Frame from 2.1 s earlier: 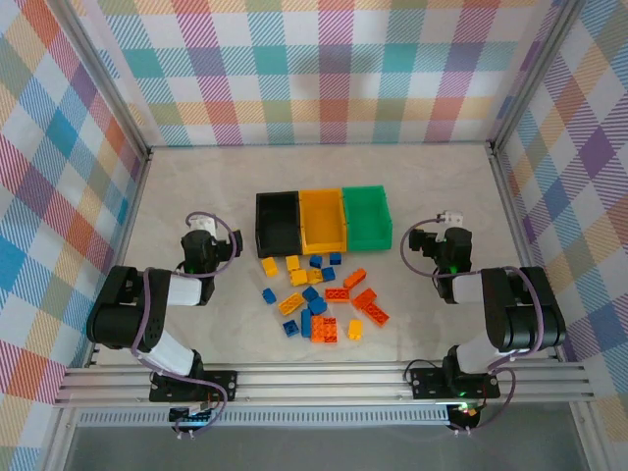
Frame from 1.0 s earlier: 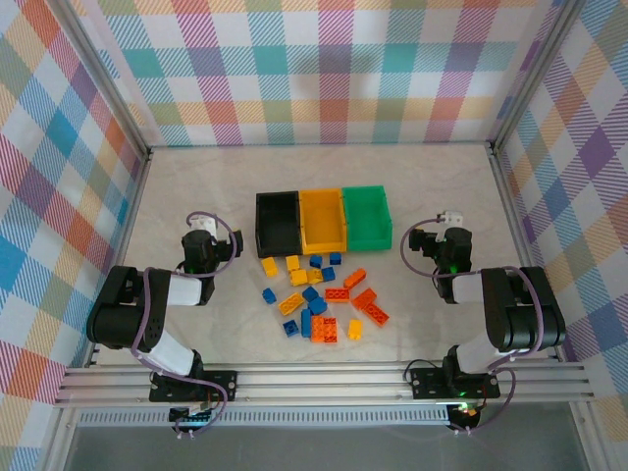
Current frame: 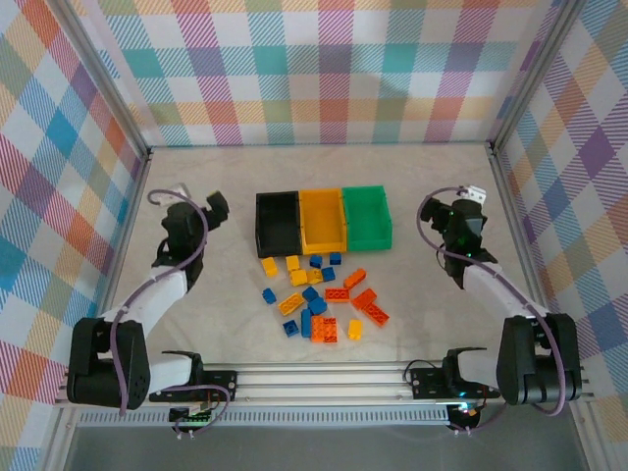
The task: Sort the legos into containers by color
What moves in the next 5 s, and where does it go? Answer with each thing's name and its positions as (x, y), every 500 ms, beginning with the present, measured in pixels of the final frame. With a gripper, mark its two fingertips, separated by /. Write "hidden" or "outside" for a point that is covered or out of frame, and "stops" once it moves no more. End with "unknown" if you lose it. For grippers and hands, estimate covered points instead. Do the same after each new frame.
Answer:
orange lego brick: (354, 278) (354, 278) (354, 278) (354, 278) (354, 278) (354, 278) (355, 281) (360, 254) (362, 221) stops
robot's left gripper: (181, 211)/(212, 195) (215, 222)/(236, 197) (241, 249)/(266, 232) (240, 270)/(264, 255) (239, 281)/(262, 265) (239, 284)/(262, 268) (238, 283)/(261, 267) (235, 279)/(259, 262) (229, 284)/(258, 268) (239, 293)/(265, 282) (254, 298)/(276, 290)
robot's right gripper: (435, 200)/(468, 212) (395, 218)/(424, 231) (380, 219)/(406, 226) (363, 276)/(392, 277) (355, 274)/(378, 282) (349, 267)/(368, 278) (354, 275)/(362, 280) (359, 250)/(366, 252) (361, 208)/(368, 210) (352, 205)/(375, 209) (357, 234)/(379, 239)

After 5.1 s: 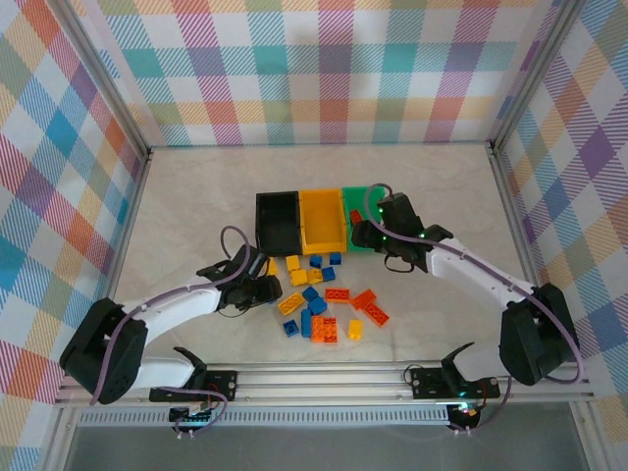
orange lego brick: (376, 314) (376, 314) (376, 314) (376, 314) (376, 314) (376, 314) (378, 314) (381, 313) hidden (371, 217) (368, 208)
small blue lego brick: (269, 295) (267, 297) hidden hidden (277, 218) (274, 214) stops
robot's left gripper: (256, 298)/(275, 291) (261, 294)/(268, 292) (272, 224)/(280, 223) (275, 211)/(290, 210) (276, 220)/(311, 216) (265, 276)/(298, 272) (264, 277)/(297, 273) (260, 276)/(294, 272) (250, 278)/(284, 273) (244, 282)/(278, 276) (253, 286)/(283, 285)
robot's right gripper: (358, 234)/(380, 239) (362, 244)/(384, 249) (367, 249)/(389, 255) (369, 258)/(390, 265) (365, 286)/(388, 290) (362, 312)/(389, 312) (373, 315)/(396, 315) (379, 306)/(390, 306) (362, 222)/(373, 224) (353, 204)/(376, 209) (358, 240)/(383, 244)

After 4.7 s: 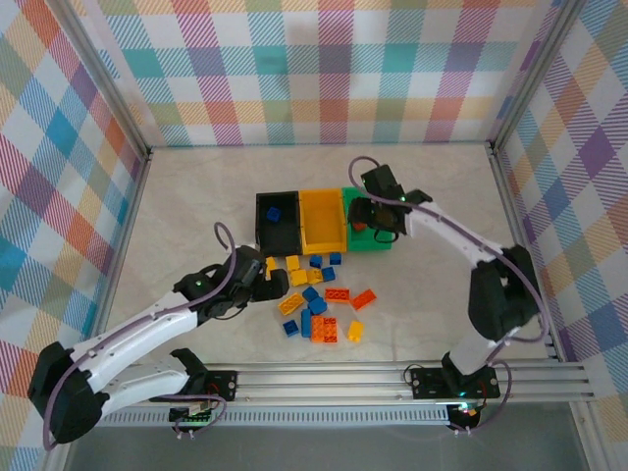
small yellow lego brick: (269, 266) hidden hidden hidden hidden hidden hidden hidden (253, 278) stops
robot's left gripper: (247, 285)/(281, 280) (255, 274)/(282, 273) (258, 262)/(281, 260) (263, 260)/(278, 259) (246, 275)/(259, 273) (239, 281)/(262, 275) (222, 264)/(253, 252) (211, 278)/(240, 261) (203, 285)/(233, 266) (205, 273)/(238, 256) (203, 274)/(236, 258)
robot's right gripper: (356, 214)/(380, 219) (358, 244)/(383, 248) (359, 239)/(384, 243) (359, 237)/(384, 242) (361, 239)/(386, 243) (362, 239)/(387, 244) (365, 246)/(392, 252) (375, 249)/(407, 260) (389, 252)/(421, 264) (329, 243)/(358, 245) (266, 213)/(284, 221)

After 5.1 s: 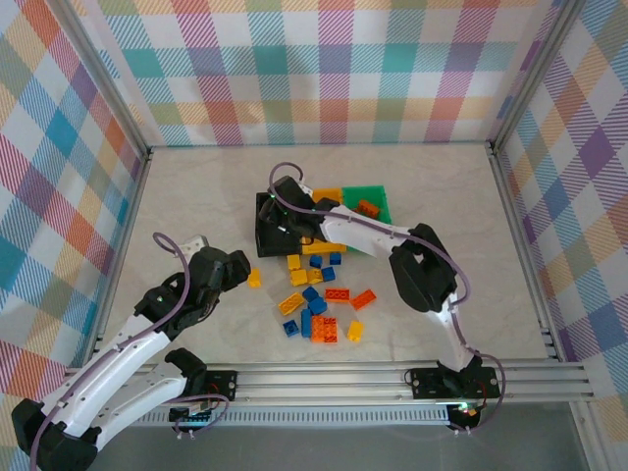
robot's right gripper: (267, 213)/(284, 222) (270, 210)/(280, 218) (272, 214)/(281, 221) (276, 215)/(282, 221) (281, 219)/(282, 220) (276, 216)/(277, 217) (267, 206)/(282, 216) (274, 211)/(288, 221) (273, 210)/(287, 222) (277, 214)/(288, 226) (282, 218)/(291, 232)

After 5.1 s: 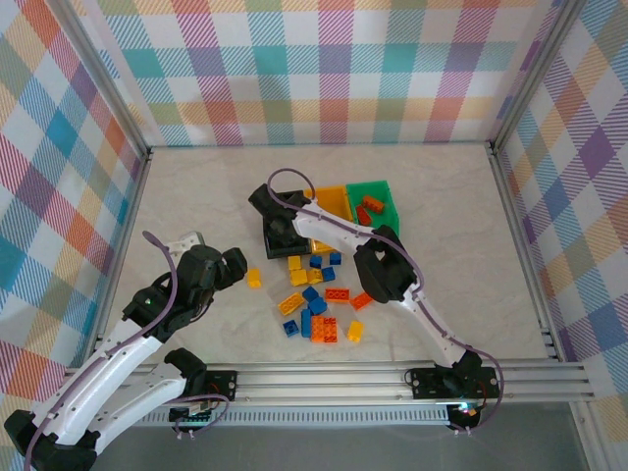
robot's right gripper: (283, 218)/(291, 232) (279, 213)/(289, 228) (274, 208)/(282, 225) (281, 216)/(284, 221) (288, 225)/(288, 226) (282, 218)/(295, 227) (272, 216)/(286, 228) (276, 223)/(286, 233) (281, 224)/(283, 226) (288, 228)/(289, 229) (277, 217)/(291, 228)

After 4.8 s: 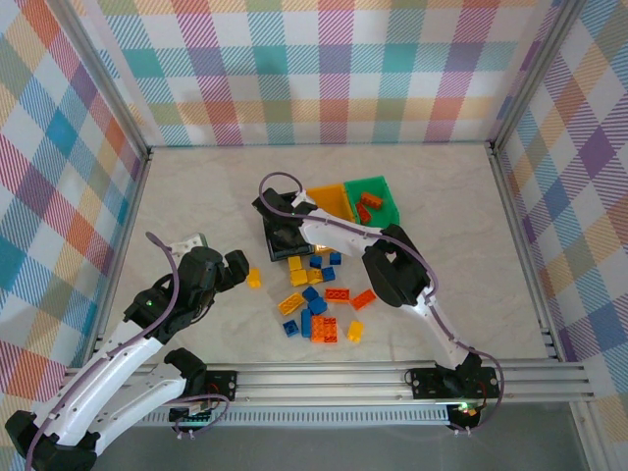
small blue lego brick: hidden hidden hidden hidden (320, 215) (329, 214) (325, 226) (323, 226) (324, 238) (323, 245) (323, 246)
yellow bin: (330, 217) (328, 216) (328, 216) (328, 216) (329, 216) (329, 216) (329, 216) (329, 214) (331, 226) (330, 233) (330, 234)
green bin: (373, 208) (370, 206) (370, 206) (371, 205) (371, 205) (371, 205) (371, 205) (374, 213) (376, 226) (376, 232) (376, 233)
small blue lego brick: (336, 258) (336, 258) (336, 258) (336, 258) (336, 258) (336, 258) (336, 258) (336, 258) (336, 265) (336, 270) (336, 271)
robot's left gripper: (202, 272)/(237, 257) (202, 272)/(236, 257) (202, 272)/(236, 257) (202, 272)/(237, 258) (209, 270)/(243, 256) (234, 267)/(267, 256) (239, 262)/(272, 250) (232, 266)/(266, 254) (230, 275)/(262, 266) (247, 279)/(265, 275) (249, 274)/(259, 272)
robot's right gripper: (278, 219)/(292, 229) (276, 219)/(288, 230) (284, 227)/(289, 232) (285, 224)/(292, 228) (291, 210)/(298, 214) (323, 204)/(337, 208) (336, 203)/(357, 206) (347, 213)/(354, 213) (350, 227)/(357, 227) (344, 234)/(357, 234) (343, 222)/(368, 224)

